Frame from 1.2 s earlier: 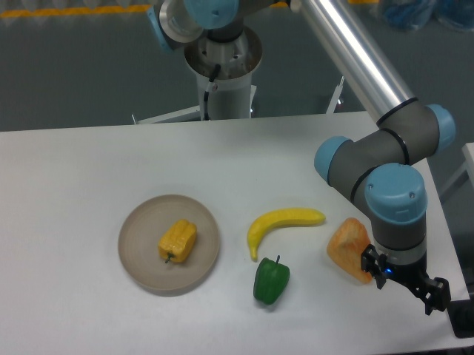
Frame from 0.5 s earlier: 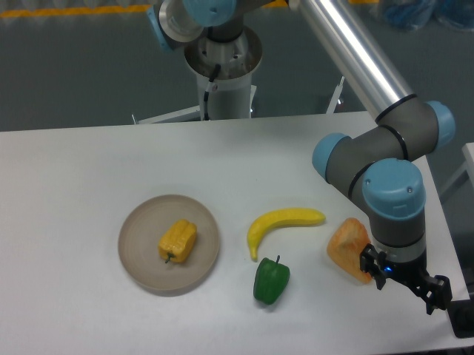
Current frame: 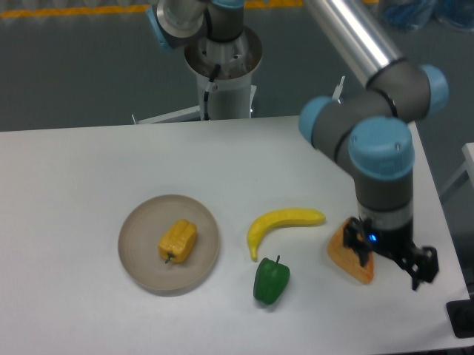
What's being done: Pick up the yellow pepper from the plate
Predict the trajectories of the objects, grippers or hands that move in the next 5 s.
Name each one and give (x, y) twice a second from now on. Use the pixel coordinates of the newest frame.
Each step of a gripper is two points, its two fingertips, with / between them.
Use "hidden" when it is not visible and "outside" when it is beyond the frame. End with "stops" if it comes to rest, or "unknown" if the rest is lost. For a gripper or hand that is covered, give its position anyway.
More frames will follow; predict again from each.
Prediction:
yellow bell pepper: (178, 240) (178, 240) (178, 240) (178, 240) (178, 240) (178, 240) (178, 240) (184, 241) (194, 243) (204, 245) (254, 229)
gripper: (416, 284)/(367, 262) (361, 236)/(313, 216) (290, 234)/(246, 219) (236, 237)/(196, 222) (208, 230)/(172, 213) (201, 237)/(167, 219) (196, 239)/(163, 221) (190, 239)/(171, 229) (187, 239)/(174, 232) (200, 245)/(187, 239) (280, 221)/(265, 215)

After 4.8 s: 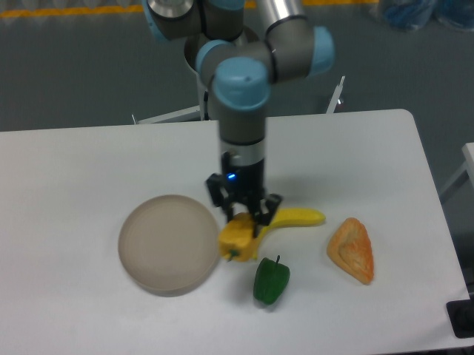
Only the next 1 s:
yellow bell pepper: (238, 237) (284, 214) (286, 217)
gripper: (252, 234)/(238, 229) (299, 211)/(285, 204) (299, 214)/(285, 207)

